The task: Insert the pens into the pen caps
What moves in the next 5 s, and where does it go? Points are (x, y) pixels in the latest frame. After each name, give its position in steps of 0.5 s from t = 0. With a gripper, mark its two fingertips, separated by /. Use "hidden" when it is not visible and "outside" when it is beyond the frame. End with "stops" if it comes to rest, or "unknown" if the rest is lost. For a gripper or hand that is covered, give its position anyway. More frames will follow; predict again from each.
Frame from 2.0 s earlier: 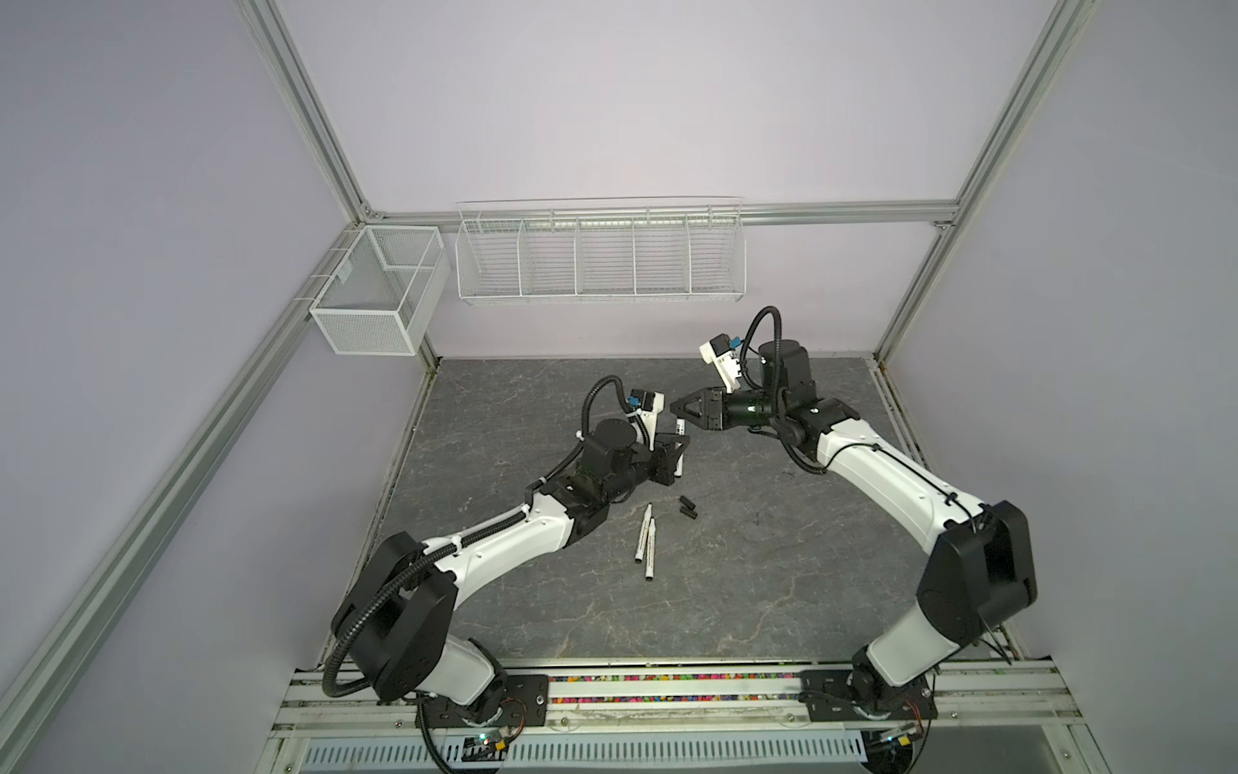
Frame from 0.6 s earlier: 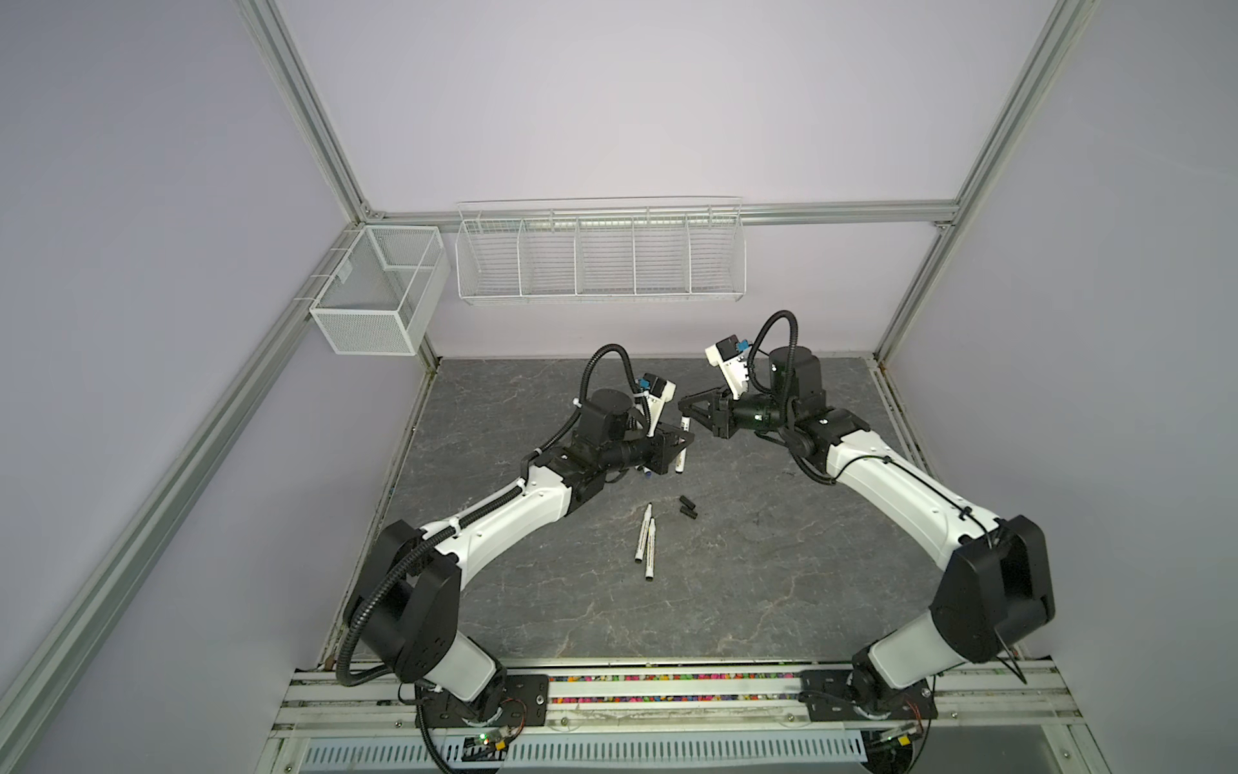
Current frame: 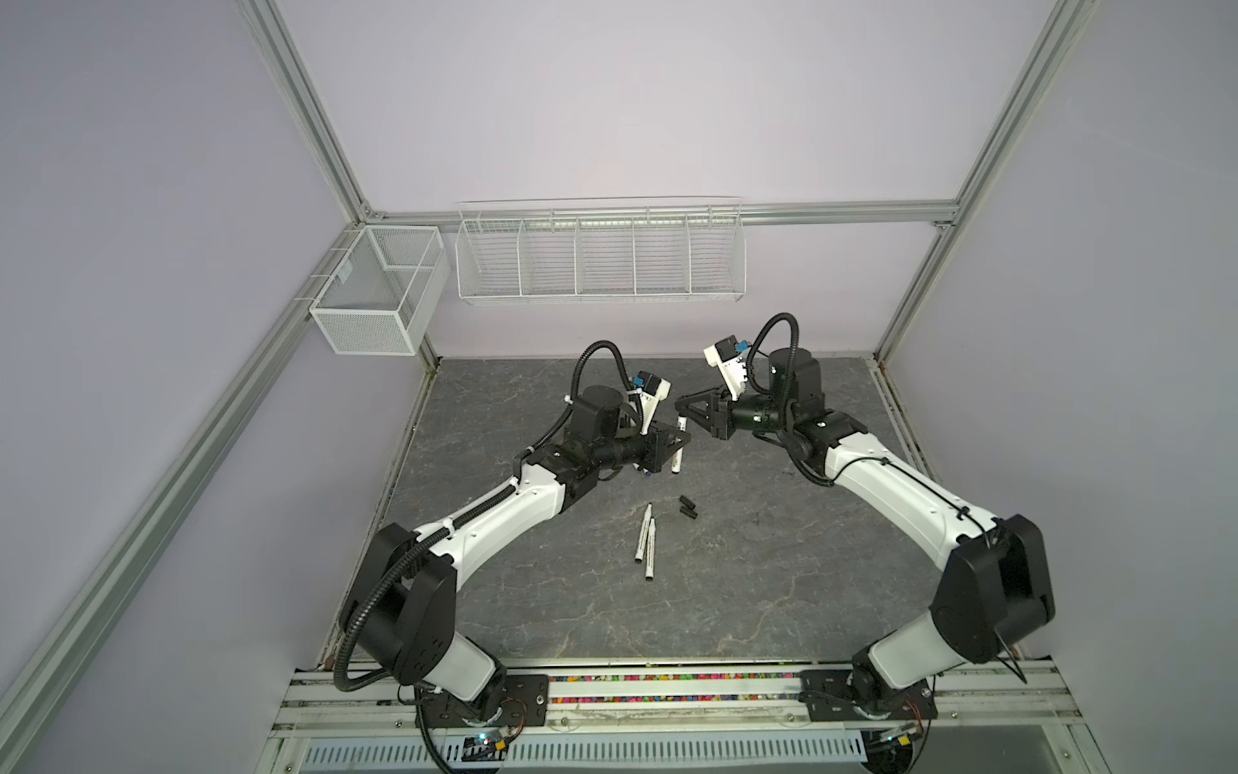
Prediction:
white pen: (679, 445) (679, 445) (670, 450) (642, 465) (602, 467) (596, 471) (598, 474) hidden (615, 479) stops
robot's left gripper: (681, 431)/(684, 432) (684, 428)/(686, 429) (686, 429)/(688, 430) (647, 459)/(650, 459) (599, 462)/(608, 457) (591, 470)/(611, 457) (601, 474)/(625, 457) (617, 459)/(640, 453) (612, 479)/(635, 474) stops
robot's right gripper: (676, 409)/(679, 407) (677, 406)/(679, 405) (678, 409)/(684, 406) (682, 406)/(694, 404) (686, 419)/(698, 418) (688, 424)/(700, 424) (689, 434)/(701, 434) (690, 436)/(703, 436) (691, 437)/(703, 437) (691, 437)/(704, 437) (671, 465)/(684, 464)

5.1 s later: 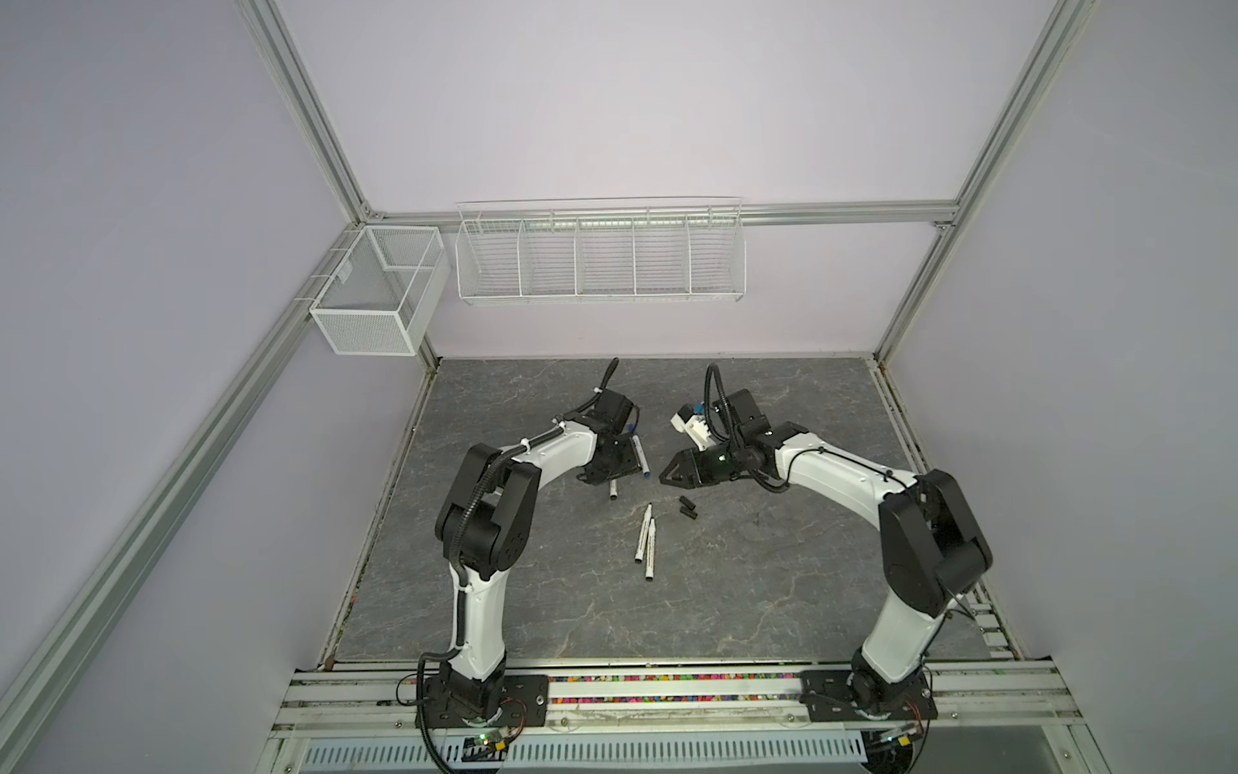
white pen: (613, 476) (617, 476) (616, 477) (602, 479) (614, 475) (647, 466) (681, 458) (697, 454) (700, 453) (699, 461) (696, 475)
robot's left gripper: (612, 478)/(635, 471) (618, 478)/(648, 466) (618, 477)/(646, 464) (610, 485)/(634, 472) (589, 470)/(610, 462) (611, 477)/(613, 476) (614, 469)/(615, 468) (595, 488)/(614, 483) (575, 498)/(598, 490) (571, 485)/(594, 475) (577, 463)/(604, 453)
robot's right gripper: (661, 479)/(674, 477) (646, 481)/(659, 481) (644, 478)/(656, 479) (642, 483)/(653, 484) (650, 479)/(662, 479) (660, 482)/(671, 482) (662, 479)/(673, 479) (671, 470)/(684, 469) (690, 435)/(709, 435) (693, 452)/(706, 450) (695, 475)/(700, 474)

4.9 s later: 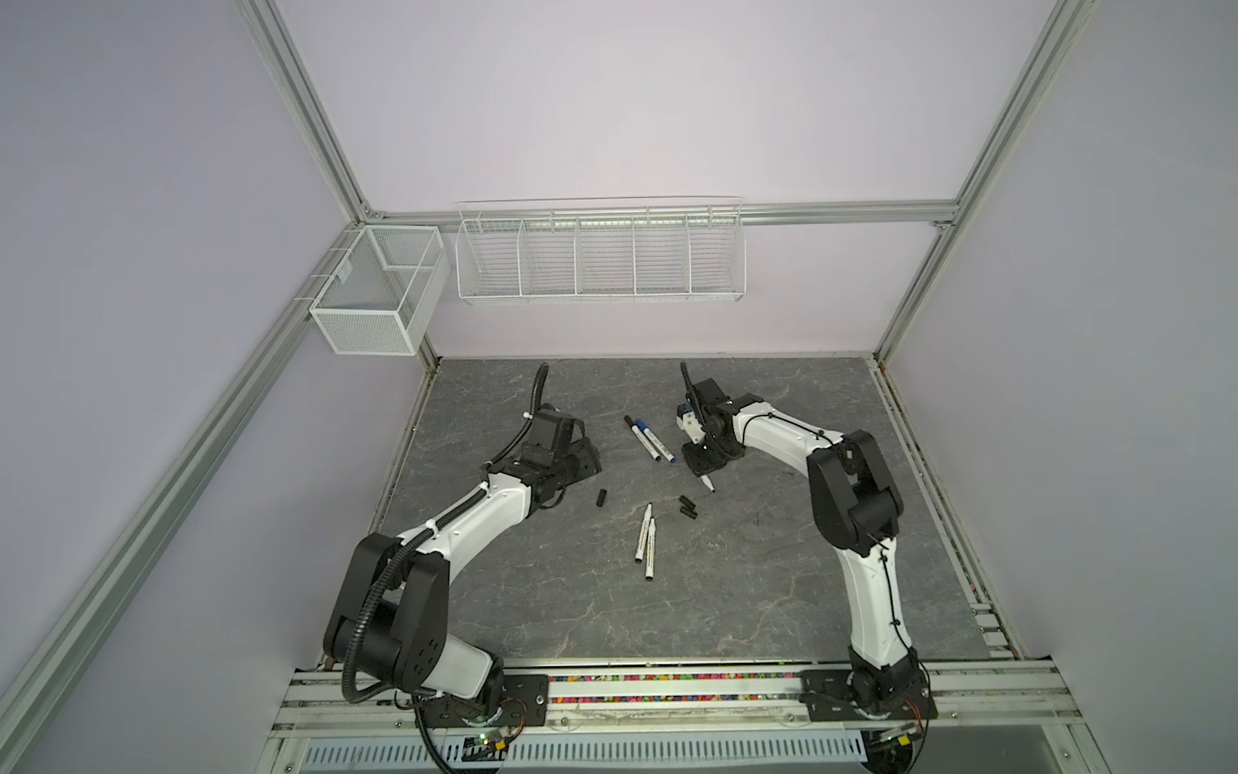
white pen: (698, 470) (674, 490) (659, 488) (646, 486) (612, 454) (589, 407) (594, 393) (601, 387) (602, 382) (603, 382) (625, 396)
robot's left gripper: (573, 466)/(598, 455) (611, 455)/(637, 451) (631, 461)/(651, 459) (646, 458)/(650, 457) (605, 430)/(610, 429) (566, 384)/(569, 381) (576, 374)/(580, 372) (582, 370)/(586, 368) (580, 367)/(584, 366) (585, 387)/(601, 384) (527, 407)/(559, 393)
robot's right gripper: (695, 469)/(700, 467) (667, 487)/(670, 485) (654, 486)/(656, 484) (640, 480)/(642, 479) (652, 460)/(664, 459) (626, 394)/(633, 403) (608, 372)/(601, 391) (603, 368)/(596, 382) (600, 369)/(597, 374) (603, 366)/(601, 370) (637, 376)/(637, 380)

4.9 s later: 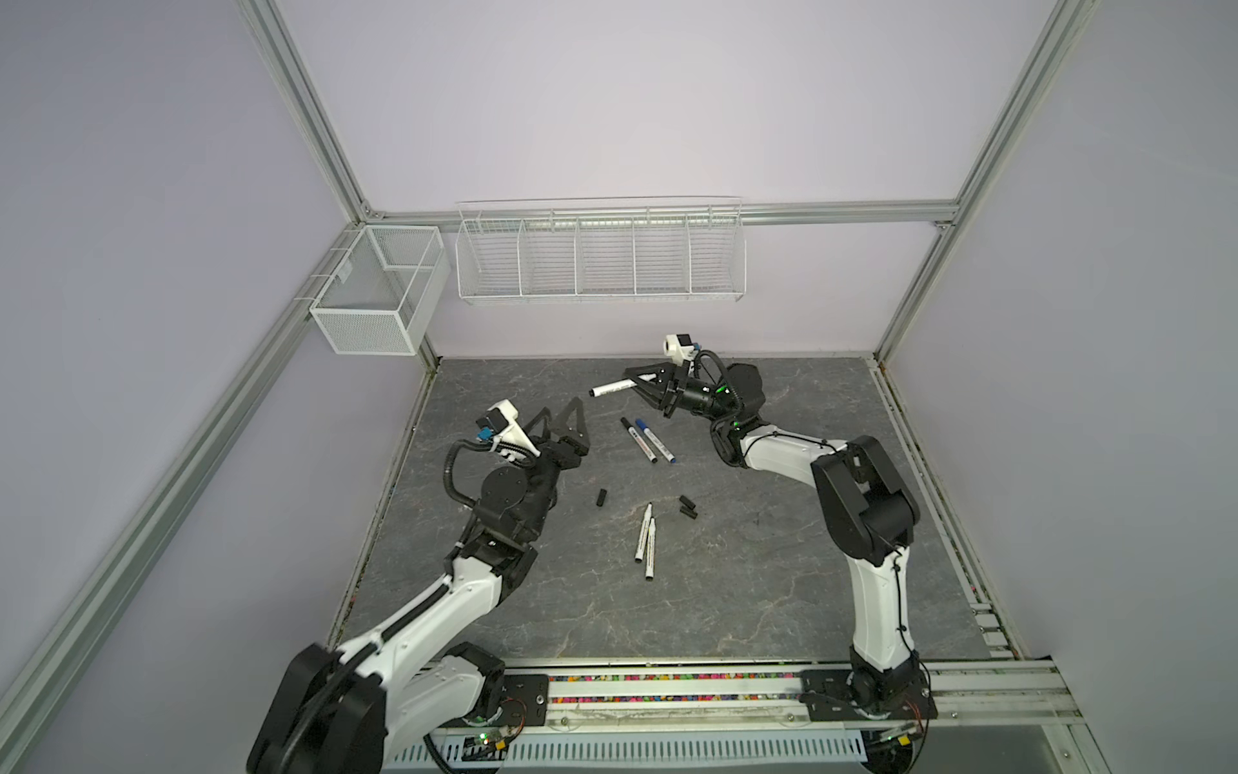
white pen: (617, 385) (646, 426) (642, 457) (637, 452) (612, 447) (520, 458) (516, 467) (513, 464) (508, 465) stops
robot's left gripper: (550, 411)/(579, 402) (563, 432)/(597, 428) (611, 450)/(639, 456) (636, 462)/(648, 465) (617, 457)/(620, 457) (530, 470)/(533, 468) (527, 481)/(531, 479) (524, 480)/(528, 478) (521, 484)/(525, 481) stops
robot's right gripper: (626, 370)/(624, 374) (643, 412)/(646, 413) (637, 445)/(640, 445) (631, 442)/(635, 442) (630, 444)/(645, 445) (606, 510)/(624, 502) (614, 505)/(631, 492) (604, 502)/(618, 484) (588, 491)/(601, 474) (581, 487)/(593, 470) (579, 483)/(594, 461)

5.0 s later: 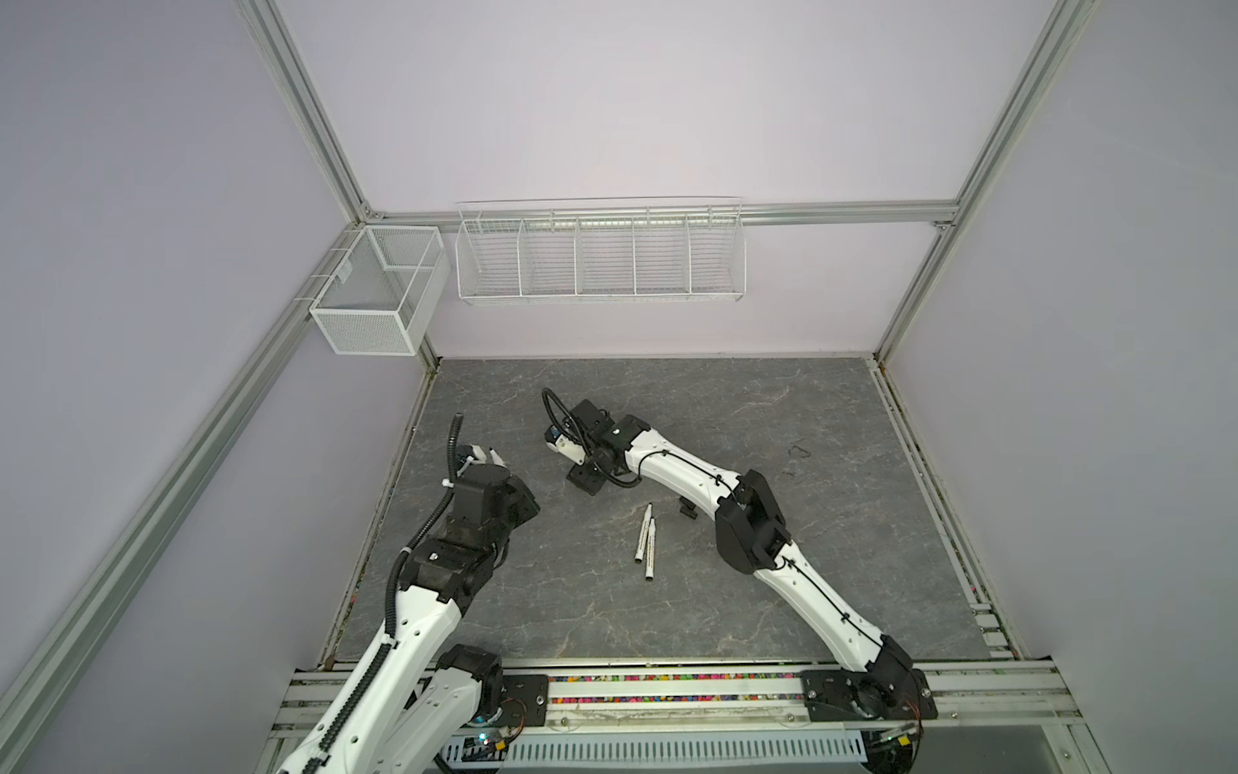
white pen: (503, 470) (503, 468) (505, 465) (518, 466) (560, 485) (580, 496) (589, 498) (608, 493) (611, 482) stops
black pen cap: hidden hidden hidden hidden hidden hidden hidden (648, 414) (625, 430) (617, 432) (615, 433)
robot's left gripper: (515, 489)/(519, 486) (515, 487)/(519, 485) (516, 485)/(520, 483) (522, 481)/(526, 479) (571, 502)/(575, 500) (585, 507)/(589, 506) (593, 510)/(597, 510) (612, 504)/(616, 504) (614, 491)/(618, 491) stops
robot's right gripper: (579, 483)/(594, 461) (575, 480)/(582, 461) (577, 485)/(579, 480) (642, 496)/(645, 493) (642, 498)/(659, 490) (641, 491)/(654, 481) (640, 488)/(644, 485) (635, 407)/(637, 407) (616, 425)/(617, 426) stops

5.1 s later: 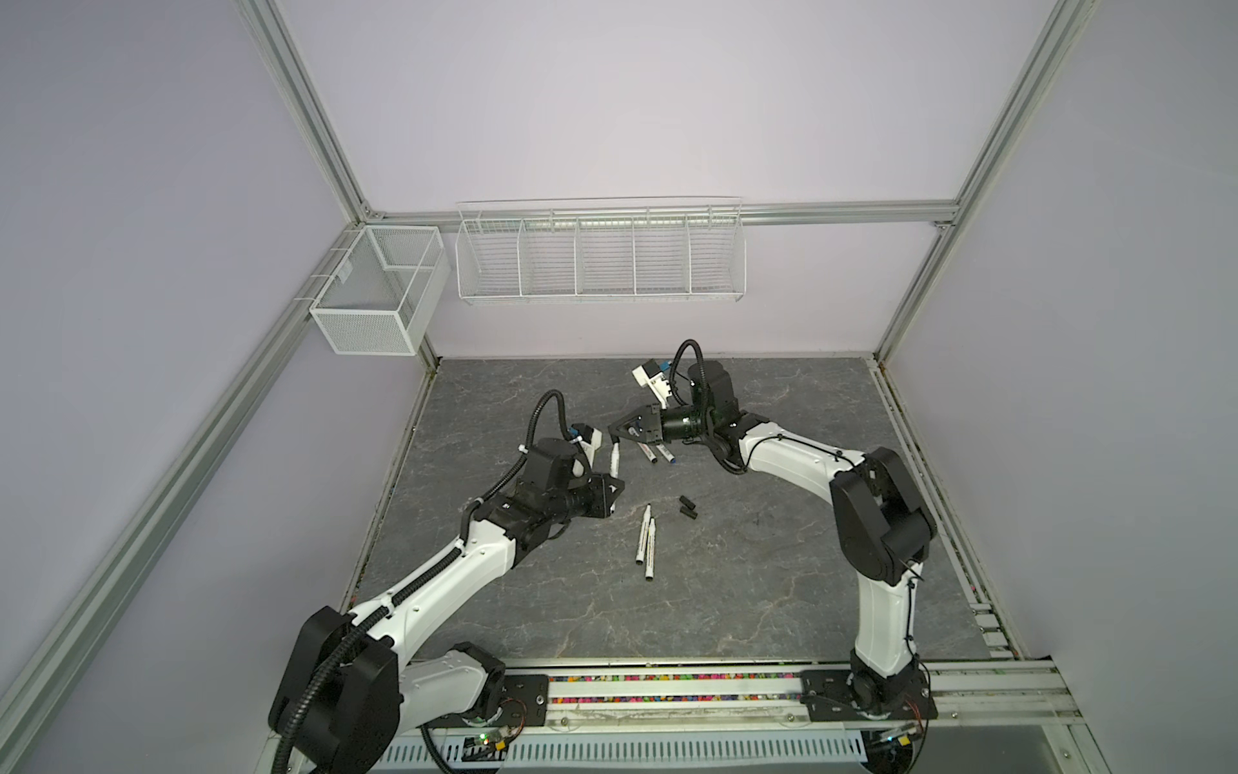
white pen: (613, 476) (619, 474) (625, 472) (631, 470) (628, 461) (629, 458) (635, 465) (637, 467) (640, 468) (649, 470) (667, 507)
black pen cap: (615, 433) (622, 432) (629, 431) (636, 430) (630, 420) (629, 418) (634, 426) (635, 429) (639, 430) (651, 436) (671, 472)
robot's left gripper: (617, 486)/(621, 486) (626, 469)/(630, 470) (631, 461)/(635, 462) (633, 463)/(637, 464) (618, 438)/(622, 439) (639, 462)/(643, 463) (639, 462)/(643, 463) (640, 465)/(644, 466) (642, 464)/(646, 464) (640, 441)/(643, 442) (594, 377)/(595, 377)
robot's right gripper: (609, 429)/(611, 430) (619, 422)/(621, 423) (625, 424)/(627, 423) (638, 428)/(640, 426) (650, 446)/(660, 442) (637, 410)/(649, 405) (628, 422)/(641, 417) (627, 422)/(633, 419) (630, 430)/(633, 428) (652, 422)/(655, 420) (663, 468)/(666, 467)

